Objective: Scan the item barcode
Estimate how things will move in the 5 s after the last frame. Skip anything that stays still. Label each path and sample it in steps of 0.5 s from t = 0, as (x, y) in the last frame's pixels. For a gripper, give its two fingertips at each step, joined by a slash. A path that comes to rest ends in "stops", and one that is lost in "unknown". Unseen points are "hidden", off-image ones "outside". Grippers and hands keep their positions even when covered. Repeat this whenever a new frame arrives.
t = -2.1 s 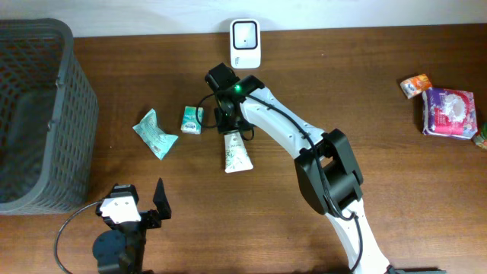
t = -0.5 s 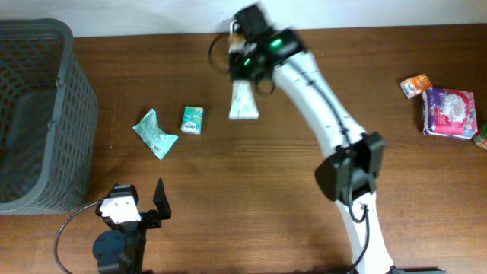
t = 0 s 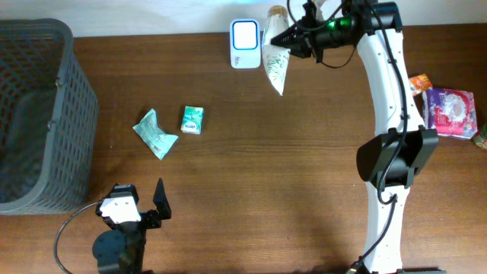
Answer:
white tube with tan cap: (276, 50) (256, 56) (272, 41) (306, 58) (341, 75) (374, 94) (397, 121) (402, 126) stops
right gripper: (271, 42)/(274, 46) (250, 47)/(254, 50) (272, 24)/(277, 30) (305, 41)/(315, 47) (337, 57)/(353, 64) (360, 73)/(382, 81) (347, 86)/(380, 100) (252, 81)/(287, 90) (217, 102)/(243, 108) (202, 131)/(218, 135) (211, 108)/(235, 108)

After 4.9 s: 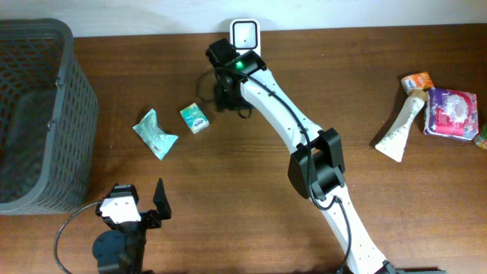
small teal tissue pack: (195, 118) (195, 118) hidden (237, 109) (237, 109) hidden hidden (263, 7) (243, 17) (250, 32) (374, 56)
right gripper: (218, 109)/(242, 107) (181, 104)/(208, 109) (214, 126)/(234, 126) (229, 119)/(249, 118) (226, 117)/(244, 124) (221, 118)/(237, 125) (221, 104)/(235, 112) (247, 39)/(254, 47) (244, 15)/(247, 22) (250, 27)/(251, 33) (367, 47)/(383, 59)

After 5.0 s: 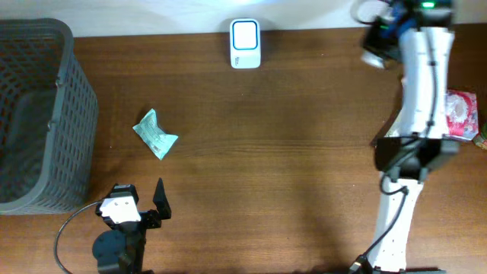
small teal tissue pack: (374, 56) (395, 97) (416, 138) (427, 160) stops
mint green wipes pouch: (155, 135) (155, 135) (155, 135) (155, 135) (155, 135) (154, 136) (156, 136) (156, 136) (172, 134) (210, 129) (249, 123)
right gripper: (367, 47)/(383, 59) (335, 52)/(354, 62) (302, 56)/(326, 65) (227, 72)/(239, 77) (161, 115)/(170, 124) (161, 128)/(164, 142) (206, 130)/(221, 129) (167, 133)/(179, 139) (156, 137)/(166, 146) (195, 140)/(207, 145) (234, 143)/(248, 143)

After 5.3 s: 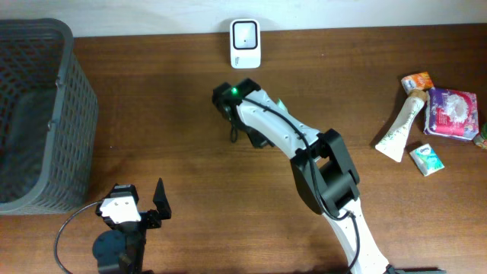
small teal tissue pack: (427, 160) (427, 160) (427, 160) (427, 160) (427, 160) (427, 160) (427, 160) hidden hidden (432, 168) (432, 168)
mint green wipes pouch: (272, 120) (270, 131) (270, 131) (263, 108) (246, 51) (265, 14) (362, 58) (420, 112) (425, 129) (424, 134) (424, 135)
right gripper: (258, 145)/(272, 142) (250, 137)/(274, 133) (262, 123)/(287, 118) (256, 110)/(275, 108) (242, 53)/(257, 51) (259, 14)/(270, 13) (347, 54)/(363, 57) (410, 97)/(426, 101) (409, 96)/(437, 100) (418, 124)/(441, 97) (415, 163)/(456, 141)

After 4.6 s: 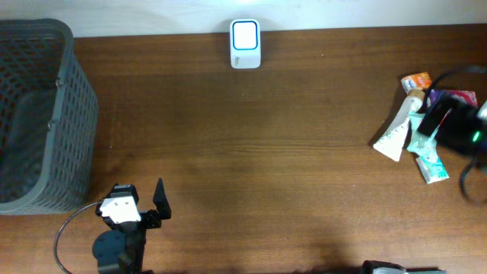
right gripper: (421, 131)/(441, 96) (414, 171)/(460, 153) (406, 212)/(479, 209) (405, 220)/(482, 221) (405, 220)/(482, 221) (396, 202)/(465, 205) (383, 173)/(436, 179) (360, 161)/(408, 161) (347, 161)/(393, 158) (342, 164)/(386, 161) (342, 164)/(386, 161)

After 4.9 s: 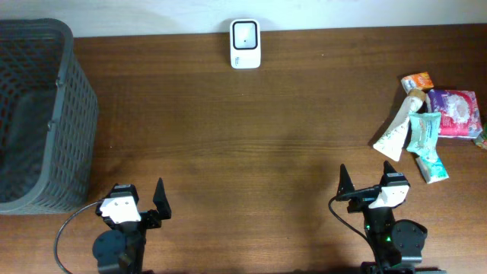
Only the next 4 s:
left gripper: (116, 184)/(161, 178) (119, 183)/(163, 179) (123, 177)/(167, 176) (128, 172)/(172, 172) stops

